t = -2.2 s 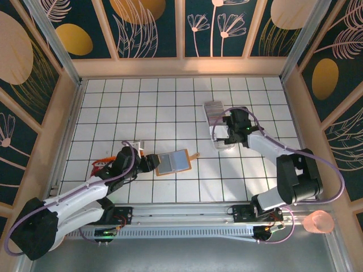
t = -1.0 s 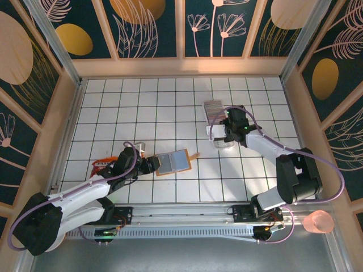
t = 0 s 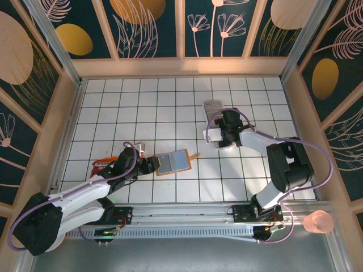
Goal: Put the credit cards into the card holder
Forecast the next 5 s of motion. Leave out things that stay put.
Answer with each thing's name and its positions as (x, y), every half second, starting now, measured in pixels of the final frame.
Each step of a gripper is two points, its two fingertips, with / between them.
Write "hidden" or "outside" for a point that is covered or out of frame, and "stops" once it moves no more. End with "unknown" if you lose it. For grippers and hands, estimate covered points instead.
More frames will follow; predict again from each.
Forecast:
dark credit card: hidden hidden hidden hidden hidden (188, 137) (177, 151) (175, 157) (174, 160) (175, 162) (175, 163)
robot's left gripper: (151, 163)/(158, 161) (151, 163)/(158, 162) (151, 163)/(158, 162) (151, 163)/(158, 162) (151, 161)/(157, 160) (149, 161)/(156, 158) (151, 160)/(157, 158) (153, 165)/(159, 162) (154, 165)/(159, 163) (156, 163)/(159, 162) (158, 163)/(160, 162)
robot's right gripper: (219, 140)/(217, 125) (218, 135)/(217, 128) (219, 133)/(218, 128) (220, 133)/(220, 131) (213, 131)/(213, 131) (189, 134)/(189, 134) (176, 149)/(176, 149) (176, 154)/(176, 154) (175, 157)/(175, 157) (176, 159)/(176, 159) (177, 159)/(177, 159)

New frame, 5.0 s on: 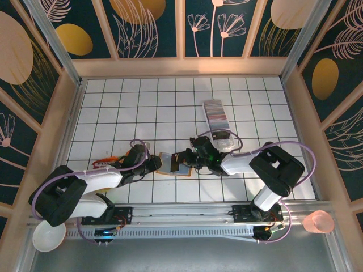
dark credit card: (175, 163) (176, 163) (177, 164) (178, 165) (176, 166) (175, 167) (175, 168) (174, 169) (172, 169) stops
robot's right gripper: (177, 159)/(177, 159) (179, 159)/(179, 159) (179, 161)/(179, 161) (180, 163)/(180, 163) (180, 165)/(180, 165) (177, 165)/(177, 165) (180, 167)/(180, 167) (177, 167)/(178, 167) (169, 164)/(175, 167) (176, 169)/(178, 170) (171, 167)/(177, 169)

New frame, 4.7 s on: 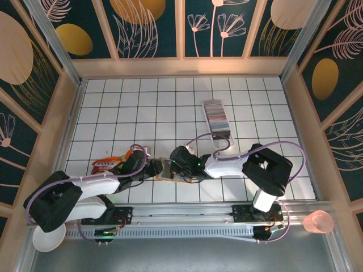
orange card holder: (175, 170) (174, 171) (175, 171) (174, 171) (178, 172) (190, 174) (199, 174) (202, 173) stops
dark credit card: (169, 169) (169, 170) (170, 170) (169, 170) (173, 171) (184, 173) (194, 172) (202, 172) (208, 173) stops
robot's left gripper: (158, 167)/(162, 166) (156, 168)/(162, 166) (155, 171)/(163, 170) (156, 171)/(163, 170) (158, 171)/(164, 170) (171, 173)/(177, 172) (196, 170)/(201, 170) (207, 168)/(211, 168) (181, 166)/(187, 165) (184, 174)/(190, 174) (187, 174)/(187, 174)
robot's right gripper: (173, 168)/(175, 169) (176, 165)/(183, 167) (209, 172)/(216, 175) (203, 168)/(207, 170) (201, 168)/(204, 169) (202, 168)/(206, 170) (208, 168)/(214, 171) (215, 168)/(223, 173) (220, 166)/(229, 171) (228, 170)/(230, 171) (228, 169)/(228, 169)

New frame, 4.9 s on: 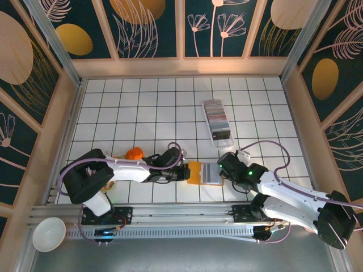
orange card holder: (205, 173) (190, 172) (191, 172) (192, 171) (191, 171) (190, 171) (190, 171) (193, 170) (194, 170) (193, 169) (189, 169)
dark credit card: (210, 173) (193, 173) hidden hidden hidden (191, 171) hidden hidden hidden hidden hidden
robot's left gripper: (189, 175)/(189, 175) (176, 173)/(176, 173) (191, 173)/(193, 173) (194, 174)/(200, 173) (185, 170)/(185, 170) (184, 171)/(186, 171) (180, 174)/(180, 174) (187, 174)/(187, 174) stops
robot's right gripper: (229, 170)/(229, 170) (210, 169)/(210, 169) (201, 171)/(201, 171) (208, 169)/(208, 169) (209, 170)/(209, 170) (208, 170)/(208, 170) (208, 169)/(208, 169) (203, 168)/(203, 168) (198, 165)/(198, 166) (196, 166)/(196, 166) (193, 166)/(193, 166)

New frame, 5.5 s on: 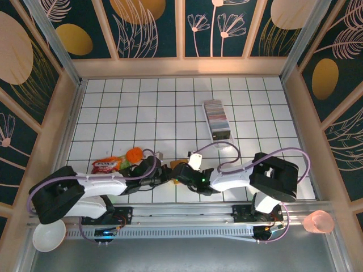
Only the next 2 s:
robot's left gripper: (173, 174)/(173, 174) (161, 172)/(161, 172) (130, 145)/(145, 136) (86, 132)/(105, 122) (94, 128)/(113, 124)
robot's right gripper: (183, 169)/(183, 169) (179, 171)/(179, 171) (170, 163)/(190, 166) (229, 119)/(252, 121) (242, 129)/(262, 130)

